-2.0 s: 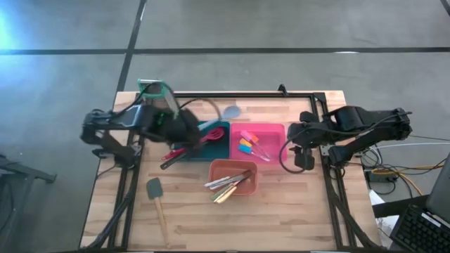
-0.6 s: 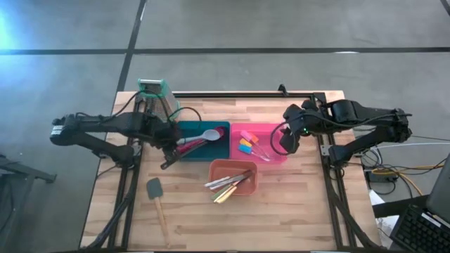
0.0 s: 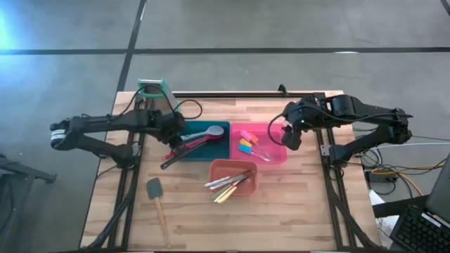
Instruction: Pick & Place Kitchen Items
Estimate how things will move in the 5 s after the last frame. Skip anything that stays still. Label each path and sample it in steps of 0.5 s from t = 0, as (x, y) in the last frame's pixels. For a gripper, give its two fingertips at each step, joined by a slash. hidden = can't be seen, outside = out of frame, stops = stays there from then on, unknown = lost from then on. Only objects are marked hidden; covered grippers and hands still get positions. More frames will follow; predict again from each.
grey spatula with wooden handle: (159, 208) (159, 208) (159, 208) (159, 208) (159, 208) (159, 208) (159, 208) (159, 208) (160, 208) (163, 211) (177, 213)
robot's left gripper: (179, 140)/(181, 143) (178, 141)/(185, 149) (169, 152)/(181, 155) (150, 186)/(165, 185) (154, 194)/(168, 192) (155, 199)/(166, 197) (154, 202)/(164, 201) (153, 200)/(162, 200) (157, 201)/(161, 201) (161, 206)/(164, 206) (174, 211)/(177, 212)
robot's right gripper: (283, 129)/(287, 121) (283, 127)/(287, 119) (283, 126)/(287, 118) (281, 123)/(285, 115) (274, 118)/(278, 110) (273, 120)/(277, 112) (273, 116)/(278, 109) stops

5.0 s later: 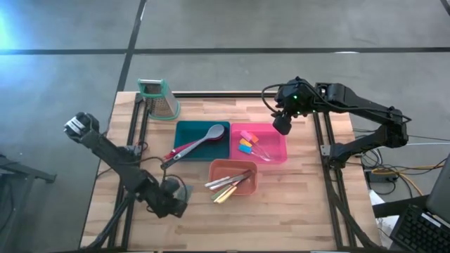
grey spatula with wooden handle: (177, 213) (208, 188) (228, 153) (232, 124) (247, 115) (259, 117) (268, 120) (277, 124) (279, 133) (271, 142) (264, 146)
robot's left gripper: (174, 211)/(177, 212) (208, 185)/(209, 187) (228, 153)/(229, 155) (231, 119)/(232, 122) (244, 110)/(244, 113) (259, 112)/(258, 115) (258, 110)/(257, 115) (224, 108)/(229, 119) (206, 94)/(210, 106) stops
robot's right gripper: (272, 115)/(276, 108) (269, 117)/(273, 109) (267, 127)/(268, 119) (255, 123)/(257, 115) (253, 123)/(253, 116) (253, 122)/(253, 117) (254, 121)/(254, 119) (274, 127)/(274, 125) (275, 136)/(276, 135) (267, 145)/(268, 143) (260, 151)/(261, 149)

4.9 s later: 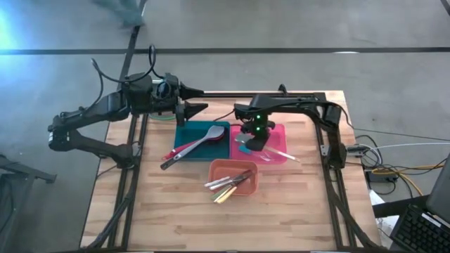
grey spatula with wooden handle: (265, 147) (261, 145) (258, 144) stops
robot's left gripper: (203, 92)/(208, 104) (204, 92)/(208, 104) (204, 92)/(208, 104) (204, 92)/(208, 104) (204, 92)/(208, 104) (204, 92)/(208, 104) (204, 92)/(208, 104) (204, 92)/(208, 104) (204, 92)/(208, 104) (206, 96)/(210, 108) (207, 105)/(212, 117)
robot's right gripper: (261, 150)/(262, 149) (256, 146)/(258, 145) (255, 146)/(256, 145) (252, 146)/(257, 142) (251, 138)/(253, 133) (269, 133)/(266, 125) (292, 140)/(288, 131) (299, 150)/(295, 141) (287, 160)/(284, 154) stops

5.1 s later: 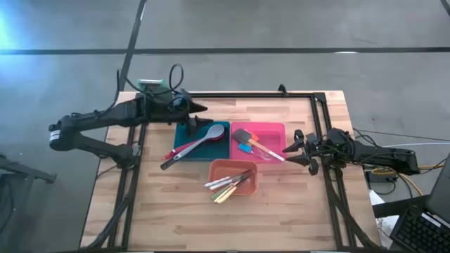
robot's left gripper: (207, 107)/(213, 119) (199, 122)/(202, 135) (186, 141)/(182, 159) (180, 143)/(177, 160) stops
robot's right gripper: (285, 159)/(282, 152) (285, 159)/(282, 152) (285, 159)/(282, 152) (285, 159)/(282, 152) (285, 159)/(282, 152) (285, 159)/(282, 152) (285, 159)/(282, 152) (289, 171)/(285, 163) (285, 160)/(283, 151) stops

